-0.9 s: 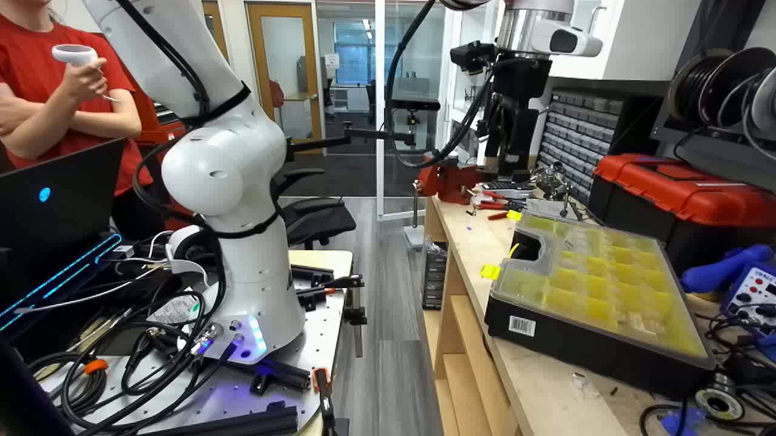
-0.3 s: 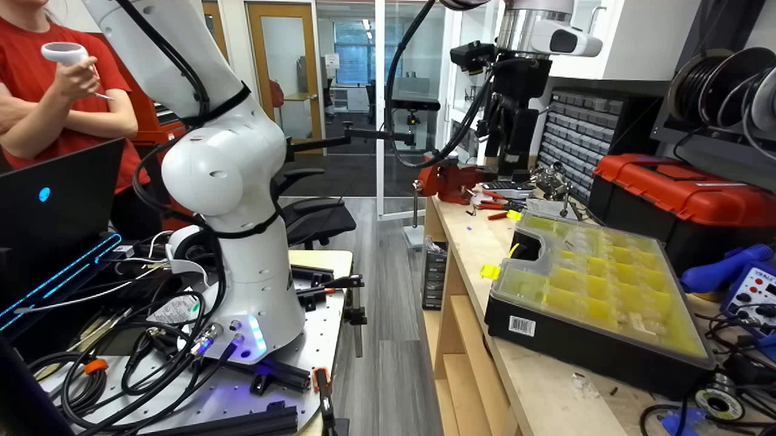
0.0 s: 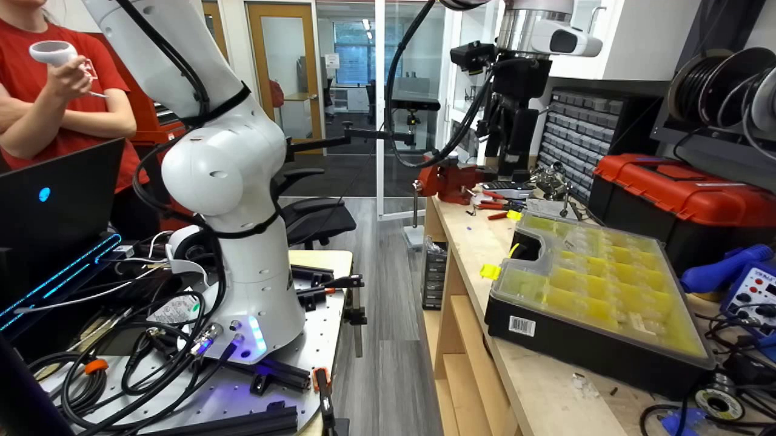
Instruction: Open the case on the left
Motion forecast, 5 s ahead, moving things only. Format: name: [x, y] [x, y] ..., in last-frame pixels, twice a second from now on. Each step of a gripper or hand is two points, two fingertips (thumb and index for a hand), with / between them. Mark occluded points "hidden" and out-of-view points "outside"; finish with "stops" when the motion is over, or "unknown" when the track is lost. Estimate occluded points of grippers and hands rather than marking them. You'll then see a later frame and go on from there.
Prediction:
hand on the right: [57, 56]/[85, 58] [97, 65]/[122, 65] [126, 84]/[147, 88] [71, 56]/[93, 52] [69, 56]/[95, 51] [111, 69]/[134, 64] [136, 91]/[159, 86] [111, 73]/[136, 66] [92, 56]/[116, 50] [114, 74]/[137, 71] [122, 86]/[145, 83]
hand on the left: [4, 88]/[0, 111] [7, 91]/[0, 111] [19, 94]/[0, 110] [14, 94]/[0, 108] [10, 93]/[0, 109] [17, 93]/[1, 107] [18, 87]/[11, 109] [12, 86]/[5, 108] [6, 85]/[0, 101] stops
gripper: [506, 175]/[492, 158] [509, 172]/[494, 156] [511, 164]/[489, 154] [508, 164]/[483, 156] [508, 164]/[483, 157] [498, 159]/[469, 159] [503, 159]/[473, 165] [511, 174]/[480, 180] [511, 173]/[481, 179] [502, 180]/[472, 187] [502, 188]/[473, 197]

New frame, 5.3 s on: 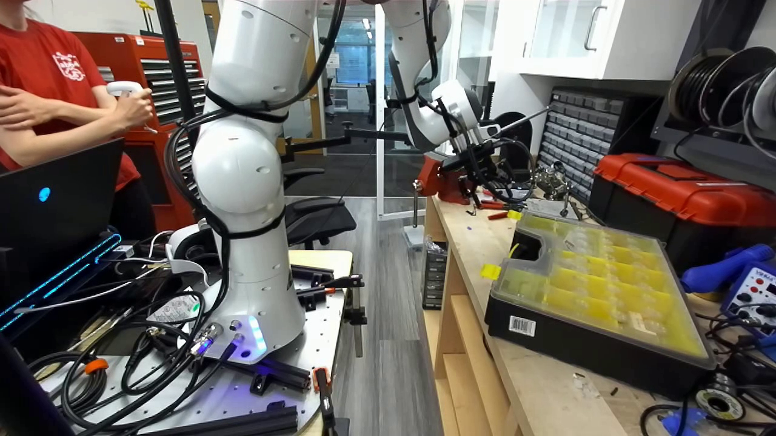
clear plastic case lid with yellow latches: [592, 281] [592, 281] [592, 281] [592, 279] [594, 276] [599, 270] [613, 260] [637, 247] [672, 238] [713, 236] [739, 244]
hand on the right: [127, 93]/[150, 91] [120, 93]/[143, 91] [113, 92]/[136, 92] [106, 81]/[130, 81] [100, 62]/[124, 62] [101, 44]/[125, 44] [101, 31]/[127, 33] [97, 29]/[124, 33] [88, 37]/[117, 44] [74, 53]/[103, 59] [71, 53]/[103, 58]
hand on the left: [4, 87]/[0, 103] [3, 88]/[0, 103] [3, 89]/[0, 103] [2, 86]/[0, 100] [2, 81]/[0, 95] [5, 71]/[0, 84] [12, 65]/[2, 78] [25, 73]/[13, 85] [32, 77]/[22, 90] [22, 66]/[16, 82] [23, 67]/[16, 83]
gripper: [509, 196]/[480, 205] [519, 206]/[490, 215] [524, 211]/[501, 220] [522, 214]/[513, 218] [523, 206]/[518, 208] [531, 193]/[526, 195] [557, 172]/[552, 175] [595, 145]/[590, 149] [654, 119]/[649, 124] [710, 108]/[704, 114] [754, 108]/[748, 115]

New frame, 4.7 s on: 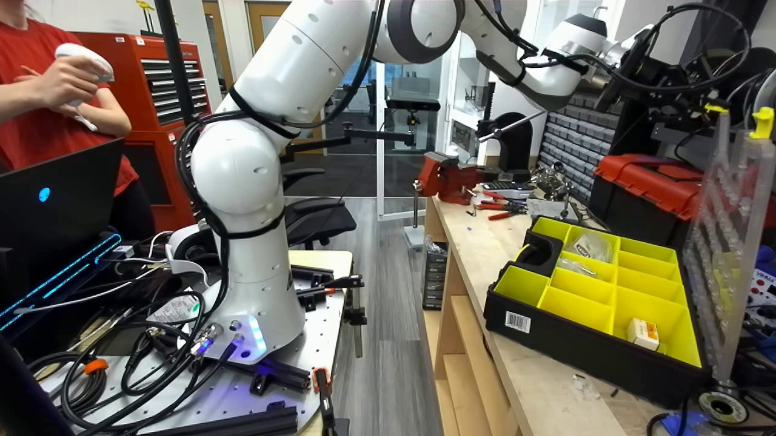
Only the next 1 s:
clear plastic case lid with yellow latches: [729, 239] [747, 250] [755, 272]
hand on the right: [70, 57]/[101, 65] [71, 48]/[105, 51] [58, 19]/[95, 22]
hand on the left: [23, 67]/[15, 81] [24, 67]/[17, 84] [36, 76]/[21, 87]
gripper: [729, 107]/[723, 113] [769, 109]/[762, 118] [764, 173]/[730, 198]

